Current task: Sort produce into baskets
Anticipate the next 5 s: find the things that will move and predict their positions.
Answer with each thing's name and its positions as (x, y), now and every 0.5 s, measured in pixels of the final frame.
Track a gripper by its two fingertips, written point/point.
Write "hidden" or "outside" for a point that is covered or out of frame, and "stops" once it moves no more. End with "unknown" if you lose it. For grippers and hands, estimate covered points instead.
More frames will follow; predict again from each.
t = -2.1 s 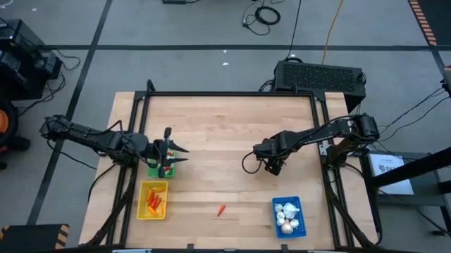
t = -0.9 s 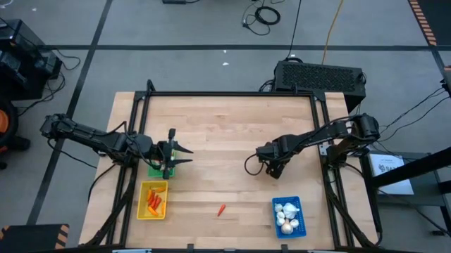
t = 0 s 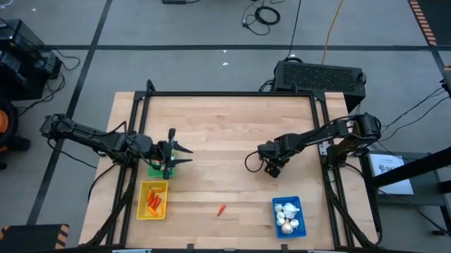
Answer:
robot's left gripper: (193, 153)/(193, 160) (189, 144)/(189, 151) (173, 126)/(176, 132) (171, 123)/(174, 129) (172, 123)/(174, 129) (172, 123)/(174, 129) (172, 124)/(175, 130) (176, 131)/(177, 137) (180, 134)/(181, 140) stops
robot's right gripper: (278, 161)/(279, 160) (237, 160)/(238, 160) (181, 175)/(181, 175) (153, 190)/(153, 189) (156, 191)/(157, 189) (157, 194)/(158, 188) (181, 208)/(180, 201) (221, 216)/(219, 210) (219, 216)/(216, 210) (220, 215)/(217, 209) (224, 211)/(222, 207)

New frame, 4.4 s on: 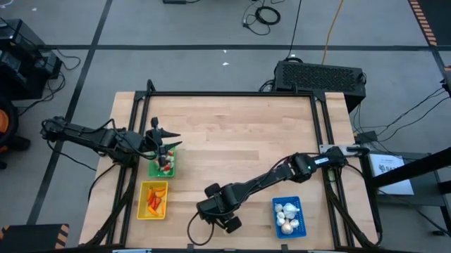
small red-orange carrot: hidden hidden hidden (166, 205) (157, 196) (158, 197) stops
robot's left gripper: (181, 135)/(182, 142) (181, 135)/(183, 142) (181, 135)/(183, 142) (181, 135)/(183, 142) (181, 135)/(183, 141) (182, 134)/(183, 141) (181, 135)/(183, 141) (182, 136)/(183, 143) (170, 136)/(170, 143) stops
robot's right gripper: (220, 215)/(217, 209) (224, 211)/(222, 206) (207, 211)/(207, 211) (158, 200)/(158, 199) (157, 195)/(157, 194) (157, 199)/(156, 192) (169, 200)/(168, 192) (216, 186)/(215, 181) (239, 168)/(239, 167) (255, 157)/(255, 157) (274, 150)/(274, 150)

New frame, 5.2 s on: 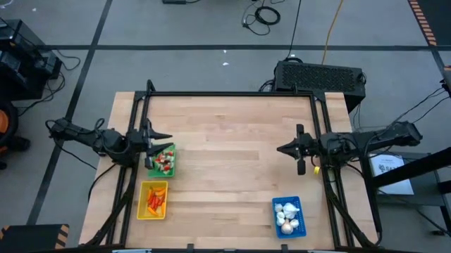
robot's left gripper: (173, 136)/(173, 143) (178, 140)/(179, 147) (179, 146)/(179, 152) (181, 152)/(180, 158) (177, 147)/(177, 153) (176, 139)/(177, 144) stops

